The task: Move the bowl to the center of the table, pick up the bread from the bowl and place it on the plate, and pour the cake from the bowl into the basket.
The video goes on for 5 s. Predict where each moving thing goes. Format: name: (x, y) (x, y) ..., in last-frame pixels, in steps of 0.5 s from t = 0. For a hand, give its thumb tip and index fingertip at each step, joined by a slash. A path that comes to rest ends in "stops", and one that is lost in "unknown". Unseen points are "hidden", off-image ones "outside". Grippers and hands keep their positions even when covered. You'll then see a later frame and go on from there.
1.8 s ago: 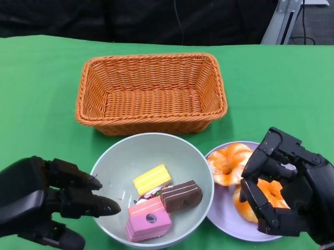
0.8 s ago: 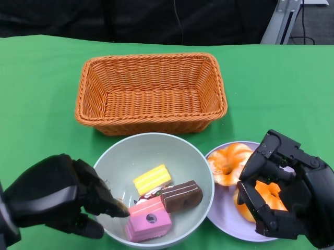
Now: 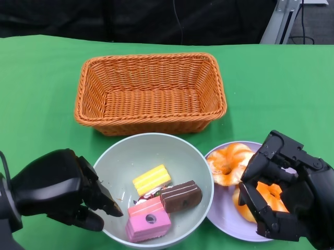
chocolate cake slice: (181, 196) (181, 196) (181, 196) (181, 196) (181, 196) (181, 196) (181, 196) (181, 193) (181, 190) (181, 187) (182, 184)
bright pink cake slice: (149, 225) (149, 225) (149, 225) (149, 225) (149, 225) (150, 225) (151, 226) (154, 224) (157, 222) (161, 220) (163, 215)
salmon cake slice: (146, 208) (146, 208) (146, 208) (146, 208) (146, 208) (146, 208) (147, 208) (148, 208) (150, 207) (151, 207) (153, 204)
left robot hand: (102, 226)/(122, 215) (90, 230)/(122, 212) (82, 235)/(123, 213) (93, 239)/(126, 226) (95, 239)/(126, 227) (98, 240)/(127, 229) (100, 240)/(127, 230) (102, 242)/(131, 232) (104, 245)/(134, 234) (106, 247)/(137, 236) (116, 239)/(139, 229)

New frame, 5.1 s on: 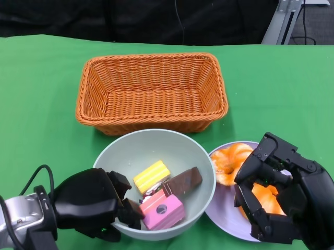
pale blue bowl: (153, 184) (151, 173) (152, 157) (162, 121) (173, 85) (182, 59) (189, 50) (196, 41) (188, 40) (181, 43) (178, 48)
yellow cake slice: (152, 178) (150, 170) (149, 164) hidden hidden hidden hidden hidden hidden hidden hidden
chocolate cake slice: (182, 183) (181, 167) (180, 148) (182, 113) (185, 77) (186, 56) hidden hidden (167, 89) (164, 89) (163, 87)
bright pink cake slice: (163, 214) (163, 197) (163, 183) hidden hidden hidden hidden hidden hidden hidden hidden
salmon cake slice: (153, 204) (153, 194) (155, 178) (166, 135) (176, 93) (182, 68) hidden hidden hidden hidden hidden
left robot hand: (118, 238)/(139, 228) (121, 230)/(138, 211) (127, 215)/(140, 188) (142, 178)/(153, 142) (158, 141)/(166, 97) (173, 107)/(174, 62) (189, 78)/(175, 44) (204, 50)/(176, 25) (189, 28)/(158, 27) (171, 15)/(149, 34) (164, 12)/(145, 38)
right robot hand: (236, 185)/(236, 206) (236, 185)/(235, 206) (233, 187)/(233, 207) (226, 193)/(226, 213) (218, 199)/(220, 219) (212, 204)/(214, 224) (208, 207)/(212, 226) (204, 211)/(209, 229) stops

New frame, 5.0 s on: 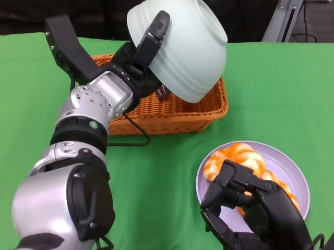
pale blue bowl: (178, 48) (174, 47) (174, 47) (177, 35) (178, 30) (178, 26) (171, 38) (153, 85) (128, 152) (121, 170) (119, 175)
chocolate cake slice: (163, 87) (157, 89) (149, 91) (148, 90) (148, 90) (148, 90) hidden hidden (148, 90) stops
left robot hand: (164, 12)/(145, 38) (158, 11)/(141, 38) (158, 11)/(141, 38) (168, 1)/(144, 18) (173, 31)/(155, 16) (178, 61)/(167, 13) (155, 95)/(161, 61) (120, 139)/(132, 125) (86, 201)/(97, 194) (82, 220)/(94, 213) (86, 228)/(98, 219)

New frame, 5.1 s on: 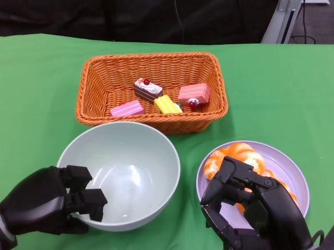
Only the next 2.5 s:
left robot hand: (87, 229)/(99, 220) (61, 249)/(125, 199) (116, 204)/(135, 181) (122, 206)/(136, 200) (128, 209)/(136, 220) (133, 210)/(137, 236)
right robot hand: (203, 207)/(208, 227) (202, 208)/(207, 228) (200, 210)/(205, 229) (207, 215)/(210, 234) (214, 220)/(215, 240) (219, 223)/(219, 244)

